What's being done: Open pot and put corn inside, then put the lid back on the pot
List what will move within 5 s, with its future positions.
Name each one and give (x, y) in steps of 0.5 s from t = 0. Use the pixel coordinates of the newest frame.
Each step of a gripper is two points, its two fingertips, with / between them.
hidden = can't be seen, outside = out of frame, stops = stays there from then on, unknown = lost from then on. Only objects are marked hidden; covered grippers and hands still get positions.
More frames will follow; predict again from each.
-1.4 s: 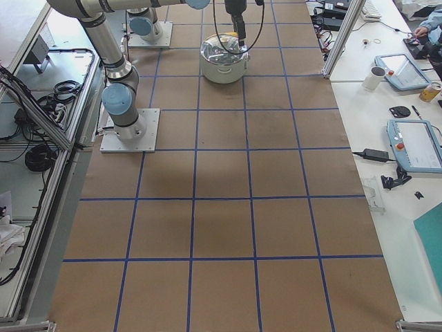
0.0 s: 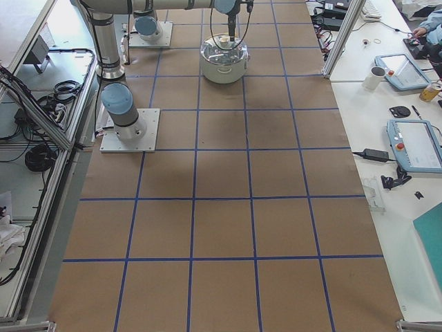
glass pot lid: (224, 48) (224, 48) (224, 48) (225, 47) (230, 43) (239, 47) (245, 57) (247, 69) stops
yellow corn cob: (227, 37) (227, 37) (227, 37) (227, 37) (227, 37) (222, 35) hidden hidden hidden (224, 25) (222, 40)
right gripper: (232, 41)/(231, 37) (229, 44)/(229, 40) (226, 46)/(226, 42) (225, 46)/(225, 42) (230, 40)/(230, 37) (239, 43)/(239, 40) (246, 54)/(246, 51) (248, 66)/(248, 63) stops

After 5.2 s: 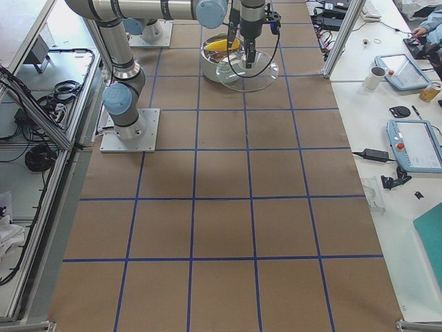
glass pot lid: (247, 71) (248, 71) (248, 70) (246, 64) (244, 52) (237, 48) (229, 45) (225, 45) stops
yellow corn cob: (221, 46) (222, 51) (223, 56) stops
right gripper: (249, 68)/(249, 64) (249, 67)/(249, 64) (249, 67)/(249, 63) (247, 60)/(248, 57) (244, 49)/(244, 46) (238, 45)/(238, 42) (230, 43)/(230, 40) (225, 44)/(225, 41) stops

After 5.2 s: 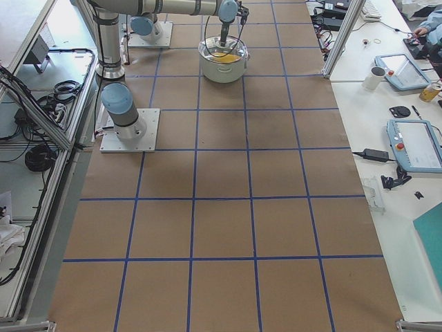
right gripper: (222, 46)/(222, 43) (223, 46)/(223, 43) (223, 46)/(223, 43) (223, 46)/(223, 43) (223, 46)/(223, 43) (223, 46)/(223, 42) (222, 45)/(223, 41) (228, 44)/(228, 40) (236, 46)/(236, 41) (244, 49)/(243, 44) (244, 50)/(243, 44)

